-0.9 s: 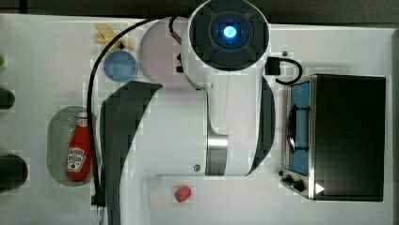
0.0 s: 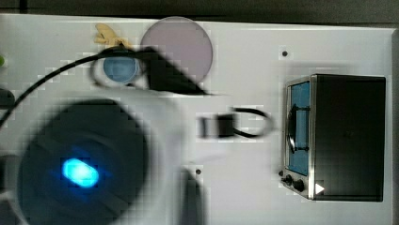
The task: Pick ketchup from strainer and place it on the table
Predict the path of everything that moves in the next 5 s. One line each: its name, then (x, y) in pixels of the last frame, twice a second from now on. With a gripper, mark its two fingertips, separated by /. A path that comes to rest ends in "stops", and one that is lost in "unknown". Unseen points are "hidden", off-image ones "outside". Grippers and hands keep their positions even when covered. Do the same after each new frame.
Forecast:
red ketchup bottle: hidden (79, 149) (79, 149) (79, 149) (79, 148) (80, 147) (81, 146) (80, 146) (69, 143) (85, 121) (147, 91)
gripper: (184, 134)/(144, 103) (110, 150)/(74, 137) (61, 164)/(24, 162) (67, 165)/(33, 167) (89, 170)/(60, 170) (88, 165)/(61, 165) (87, 159)/(68, 159) (87, 163)/(67, 162) (65, 166)/(42, 161) (83, 143)/(58, 139) (144, 107)/(120, 97)

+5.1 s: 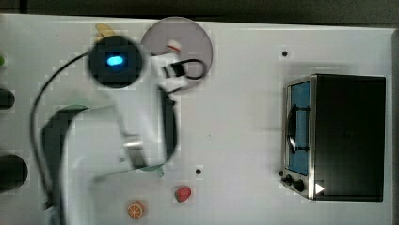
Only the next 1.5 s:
gripper: (162, 104)/(139, 94) (225, 108)/(204, 95) (232, 125)/(214, 113) (223, 138)/(205, 128)

